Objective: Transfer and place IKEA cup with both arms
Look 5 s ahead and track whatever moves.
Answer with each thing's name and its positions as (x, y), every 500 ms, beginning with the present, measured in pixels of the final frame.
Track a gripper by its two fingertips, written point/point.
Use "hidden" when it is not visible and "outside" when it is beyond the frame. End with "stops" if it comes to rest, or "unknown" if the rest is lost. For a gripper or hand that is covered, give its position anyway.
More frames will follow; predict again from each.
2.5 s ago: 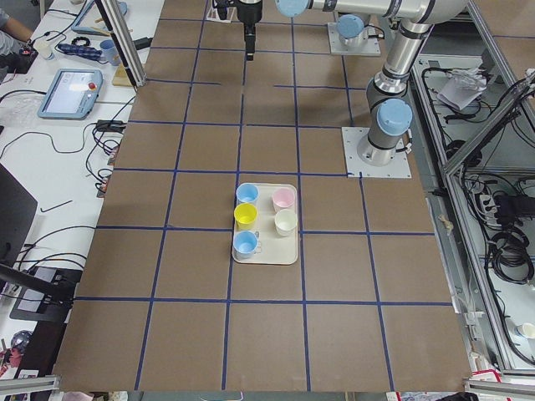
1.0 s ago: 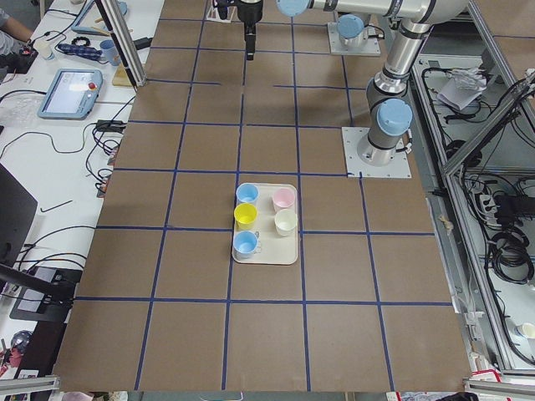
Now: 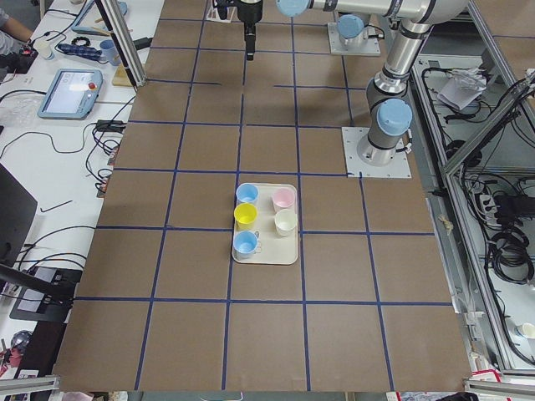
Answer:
robot's left gripper: (250, 61)/(249, 44) (250, 61)/(249, 44) (250, 61)/(249, 43) (255, 58)/(249, 35) (255, 26)/outside outside outside outside outside outside outside

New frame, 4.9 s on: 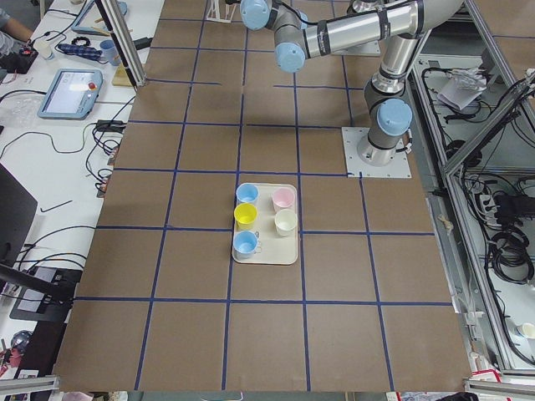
grey plastic cup: hidden hidden hidden hidden hidden hidden hidden hidden hidden (239, 70) (261, 130)
robot's left gripper: outside outside outside outside outside outside outside outside (222, 5)/(221, 4) (236, 64)/(236, 63) (255, 121)/(255, 120)

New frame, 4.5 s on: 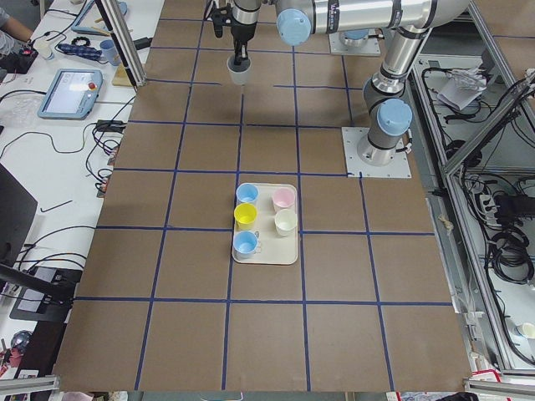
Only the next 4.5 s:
grey plastic cup: (239, 70) (261, 131) (281, 189) (276, 208) (271, 228) (268, 241) stops
robot's left gripper: (237, 65)/(237, 64) (256, 122)/(256, 121) (287, 184)/(287, 183) (290, 229)/(290, 228) (280, 238)/(280, 237) (271, 233)/(272, 231) (269, 238)/(271, 231) (269, 239)/(271, 227) (268, 215)/(272, 197) (250, 139)/(256, 119)

